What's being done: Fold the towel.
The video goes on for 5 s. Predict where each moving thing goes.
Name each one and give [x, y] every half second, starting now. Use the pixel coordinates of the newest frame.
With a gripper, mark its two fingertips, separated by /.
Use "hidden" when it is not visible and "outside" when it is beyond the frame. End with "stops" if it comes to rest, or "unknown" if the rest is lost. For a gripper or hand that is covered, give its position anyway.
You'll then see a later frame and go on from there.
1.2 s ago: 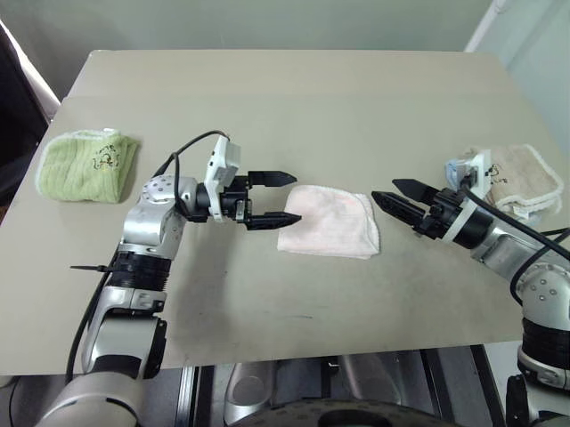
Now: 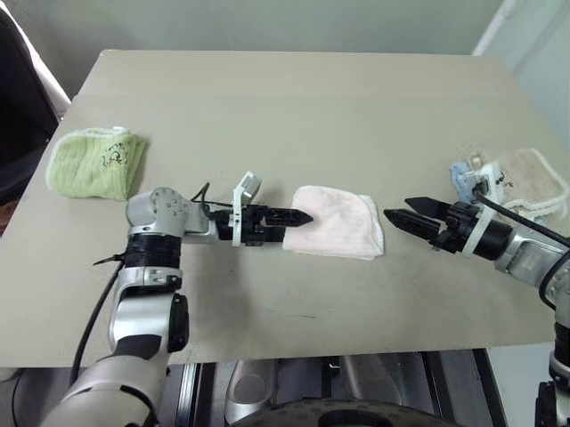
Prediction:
pink towel: [333, 222] [342, 223] [347, 224] [349, 224] [350, 225] [294, 171] [239, 117] [151, 85] [76, 80] [61, 111] [54, 129]
left gripper: [308, 232]/[313, 219] [319, 230]/[324, 221] [324, 230]/[328, 225] [325, 232]/[328, 228] [326, 233]/[329, 230] [278, 176]/[281, 171] [230, 119]/[233, 113] [147, 74]/[148, 66] [73, 70]/[73, 62] [60, 111]/[60, 103] [49, 137]/[48, 128]
right gripper: [404, 199]/[383, 211] [398, 203]/[377, 224] [394, 206]/[376, 234] [392, 209]/[375, 241] [390, 212]/[374, 248] [379, 204]/[365, 242] [369, 196]/[356, 235] [357, 193]/[346, 232] [353, 195]/[344, 235] [352, 201]/[345, 241] [354, 202]/[348, 242]

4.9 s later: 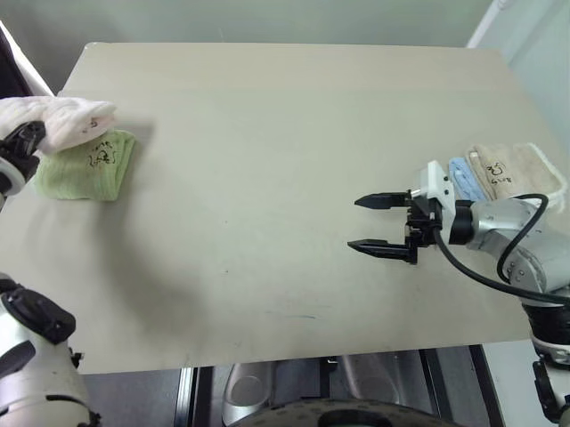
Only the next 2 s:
pink towel: [52, 125] [62, 147] [63, 149] [67, 149] [62, 152]
left gripper: [43, 131]/[42, 123] [74, 160]/[75, 151] [83, 181]/[88, 161] [157, 166]/[177, 172] [255, 157]/[273, 197]
right gripper: [354, 203]/[347, 243] [357, 198]/[349, 239] [362, 199]/[355, 239] [371, 193]/[359, 232] [389, 193]/[370, 231]

